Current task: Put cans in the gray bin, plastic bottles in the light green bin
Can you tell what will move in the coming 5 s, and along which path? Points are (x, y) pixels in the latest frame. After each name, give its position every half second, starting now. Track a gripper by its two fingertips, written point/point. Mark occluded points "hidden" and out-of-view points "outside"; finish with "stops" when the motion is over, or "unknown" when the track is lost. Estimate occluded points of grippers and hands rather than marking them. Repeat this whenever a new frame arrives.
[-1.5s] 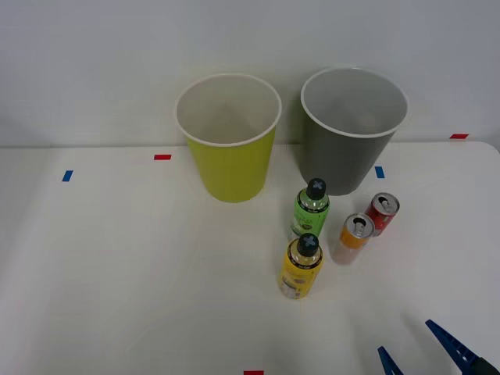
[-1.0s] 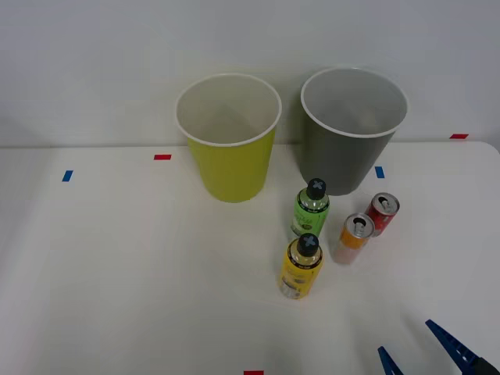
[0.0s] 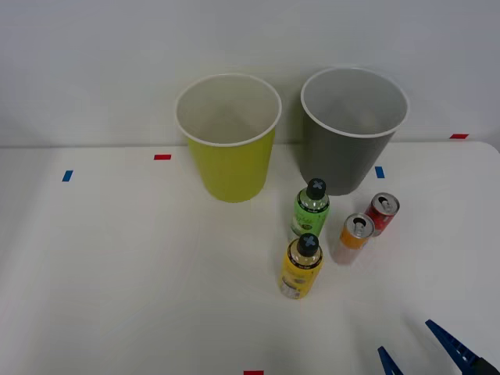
robot's right gripper: (385, 353)/(429, 328) (385, 353)/(429, 328) (385, 353)/(429, 328) (387, 355)/(430, 331) (366, 349)/(409, 315) (358, 321)/(403, 292) (351, 298)/(396, 274) (334, 262)/(378, 242) (330, 248)/(373, 229) (330, 238)/(373, 221) (327, 239)/(370, 221)

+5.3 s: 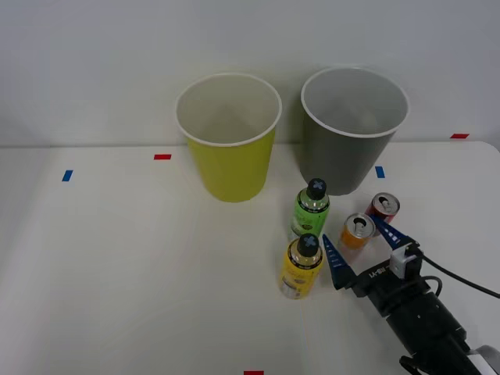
orange and pink can: (352, 239) (352, 239) (352, 239) (354, 239) (367, 241) (389, 230) (392, 164) (398, 138) (392, 101) (383, 58) (377, 55)
robot's right gripper: (327, 239)/(370, 220) (328, 241)/(371, 222) (332, 239)/(361, 225) (347, 229)/(348, 229) (353, 230)/(353, 230) (384, 218)/(385, 218) (387, 146)/(388, 146) (393, 120)/(394, 120) (399, 85)/(399, 85) (380, 37)/(381, 38) (373, 44)/(375, 44)

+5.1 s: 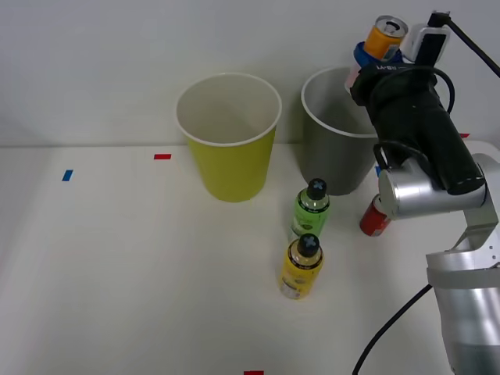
orange and pink can: (376, 56) (361, 88) (337, 137) (330, 137) (332, 138) (347, 148) hidden hidden hidden hidden hidden
robot's right gripper: (374, 45)/(375, 45) (358, 41)/(390, 43) (345, 39)/(398, 45) (346, 38)/(398, 44) (374, 46)/(429, 53) (405, 103)/(463, 109) (424, 183)/(487, 183) (427, 247)/(489, 251) (423, 291)/(487, 294) (410, 334)/(473, 323) (394, 344)/(454, 324)

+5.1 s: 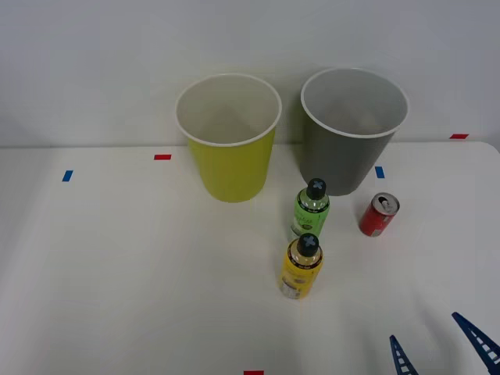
robot's right gripper: (397, 341)/(454, 320) (396, 343)/(447, 323) (403, 342)/(454, 324) (402, 341)/(452, 324) (405, 343)/(455, 328) (406, 346)/(457, 328) (412, 354)/(465, 336) (401, 360)/(453, 339) (400, 355)/(452, 334) stops

